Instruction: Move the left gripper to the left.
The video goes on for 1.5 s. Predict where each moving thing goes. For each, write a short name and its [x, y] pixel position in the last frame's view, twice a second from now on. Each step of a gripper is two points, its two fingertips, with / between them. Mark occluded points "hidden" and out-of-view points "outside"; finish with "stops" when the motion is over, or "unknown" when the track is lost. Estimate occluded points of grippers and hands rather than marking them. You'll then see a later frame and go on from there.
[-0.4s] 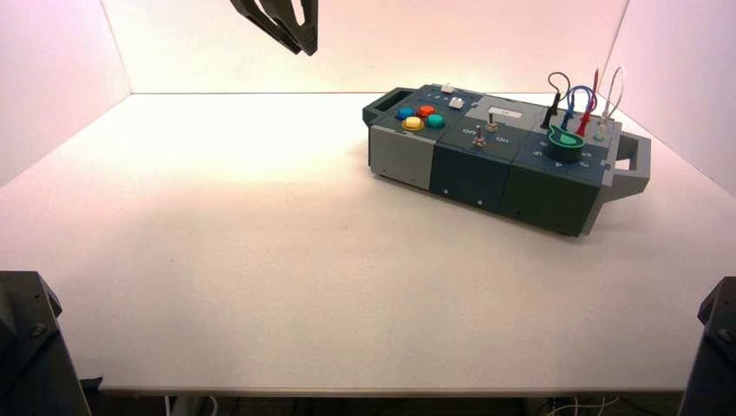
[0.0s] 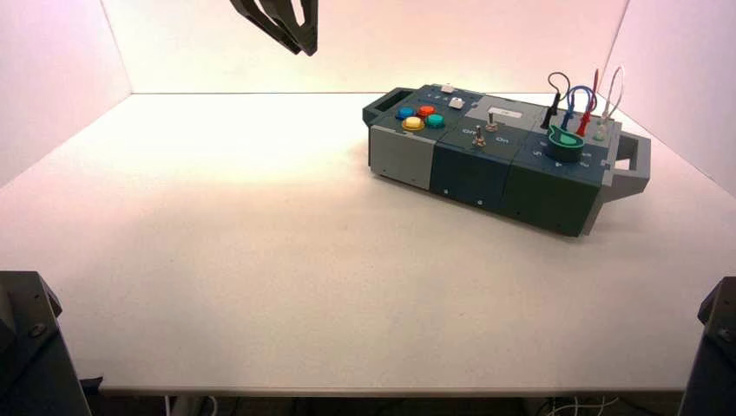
left gripper: [297, 53]/[311, 55] [296, 59]/[309, 61] [191, 54]/[206, 55] [105, 59]/[121, 57]

